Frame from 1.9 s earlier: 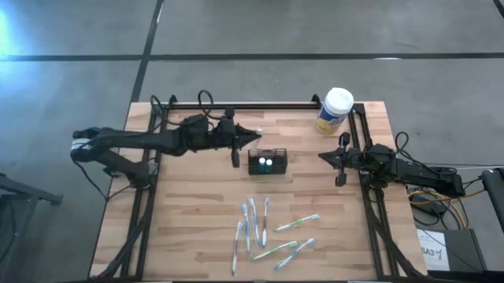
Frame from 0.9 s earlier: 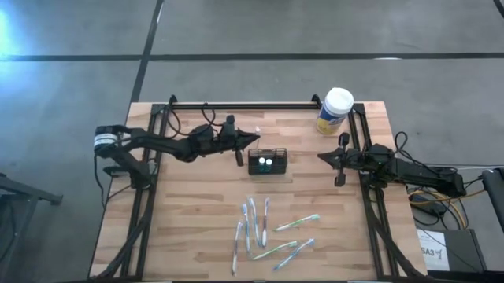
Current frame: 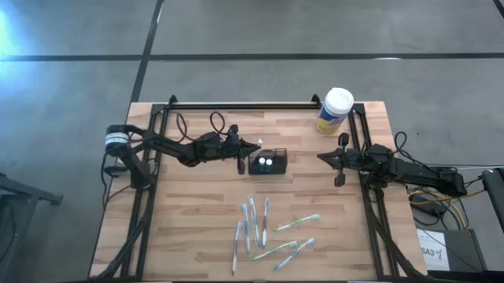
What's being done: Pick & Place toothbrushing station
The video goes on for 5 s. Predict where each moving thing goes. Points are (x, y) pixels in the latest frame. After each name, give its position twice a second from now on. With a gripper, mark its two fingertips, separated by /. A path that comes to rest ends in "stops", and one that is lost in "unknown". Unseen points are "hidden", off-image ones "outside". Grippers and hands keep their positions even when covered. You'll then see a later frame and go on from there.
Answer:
purple and white toothbrush: (236, 248) (236, 248) (236, 248) (236, 248) (236, 248) (236, 248) (236, 248) (235, 246) (224, 231) (217, 222) (215, 222)
robot's left gripper: (260, 146)/(260, 146) (260, 143)/(261, 149) (255, 135)/(259, 150) (230, 144)/(236, 159) (228, 179)/(228, 180) (239, 219)/(240, 220) (234, 225)/(239, 234) (233, 226)/(238, 236) (219, 211)/(222, 220) (223, 203)/(228, 213) (215, 211)/(223, 221)

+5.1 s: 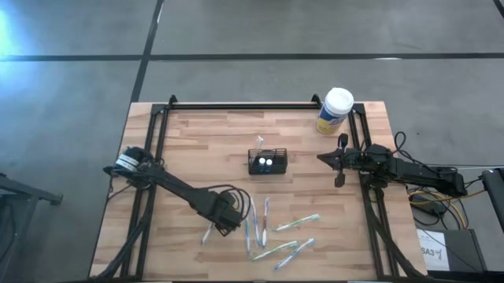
purple and white toothbrush: (215, 222) (224, 199) (233, 176) (242, 153) (250, 149) (255, 148) (256, 150) stops
robot's left gripper: (215, 211)/(223, 222) (218, 214)/(219, 217) (234, 189)/(234, 189) (240, 147)/(240, 147) (252, 143)/(252, 143) (255, 139)/(255, 139) (257, 145)/(257, 145) (258, 149)/(258, 149) (256, 145)/(257, 149) (253, 142)/(257, 153) (228, 145)/(229, 150)

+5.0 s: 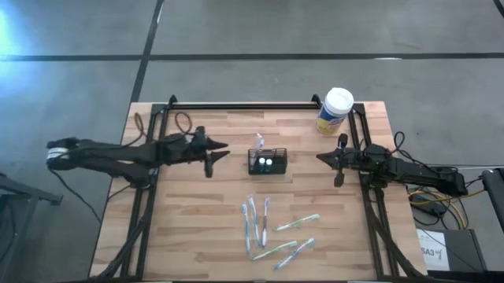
green and white toothbrush: (298, 222) (298, 222) (298, 222) (298, 222) (298, 222) (298, 222) (298, 222) (298, 222) (297, 218) (295, 212) (294, 210)
robot's left gripper: (228, 145)/(229, 150) (217, 155)/(217, 156) (215, 164)/(215, 164) (215, 161)/(215, 162) (215, 161)/(215, 162) (215, 162)/(215, 162) (215, 167)/(215, 168) stops
robot's right gripper: (316, 156)/(316, 156) (317, 156)/(317, 156) (316, 156)/(316, 156) (319, 152)/(319, 152) (321, 148)/(321, 148) (321, 164)/(321, 164) (316, 196)/(316, 196) (315, 225)/(315, 225) (314, 220)/(314, 220) (308, 190)/(308, 190) (297, 188)/(297, 188)

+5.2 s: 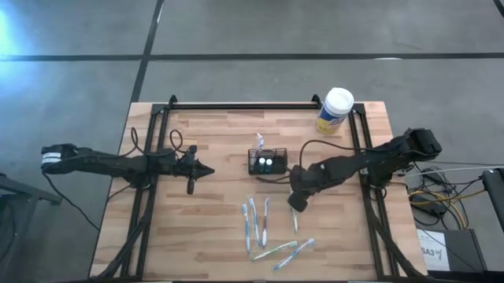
green and white toothbrush: (294, 210) (294, 210) (294, 210) (287, 200) (278, 188) (293, 174) (304, 166) (311, 161) (309, 154) (291, 144) (282, 142)
robot's right gripper: (296, 192)/(296, 192) (292, 203)/(298, 197) (288, 207)/(295, 198) (288, 203)/(288, 202) (283, 191)/(283, 191) (291, 171)/(291, 171) (304, 165)/(304, 164) (312, 164)/(312, 163) (308, 151)/(308, 150) (285, 136)/(285, 136) (284, 140)/(284, 139)

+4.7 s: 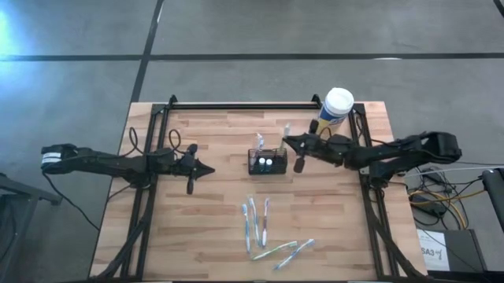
green and white toothbrush: (283, 140) (281, 144) (279, 147) (277, 151) stops
robot's right gripper: (282, 138)/(283, 137) (283, 142)/(283, 142) (277, 147)/(277, 147) (274, 153)/(276, 148) (277, 152)/(280, 144) (294, 154)/(296, 147) (310, 150)/(310, 150) (316, 153)/(316, 152) (323, 153)/(323, 153) (321, 156)/(321, 156) (320, 157)/(320, 157)

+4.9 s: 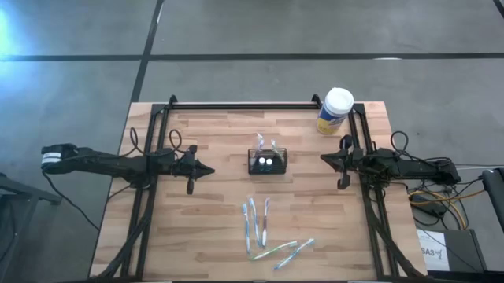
maroon and white toothbrush: (265, 222) (265, 222) (265, 222) (265, 222) (265, 222) (265, 222) (265, 222) (270, 220) (273, 203) (279, 182) (298, 176)
robot's right gripper: (320, 157)/(320, 157) (318, 156)/(318, 156) (292, 170)/(292, 169) (277, 195)/(277, 195) (263, 219)/(264, 218) (262, 218)/(272, 212) (262, 213)/(272, 207) (264, 209)/(266, 208) (264, 194)/(265, 194) (274, 183)/(274, 183) (298, 175)/(298, 174)

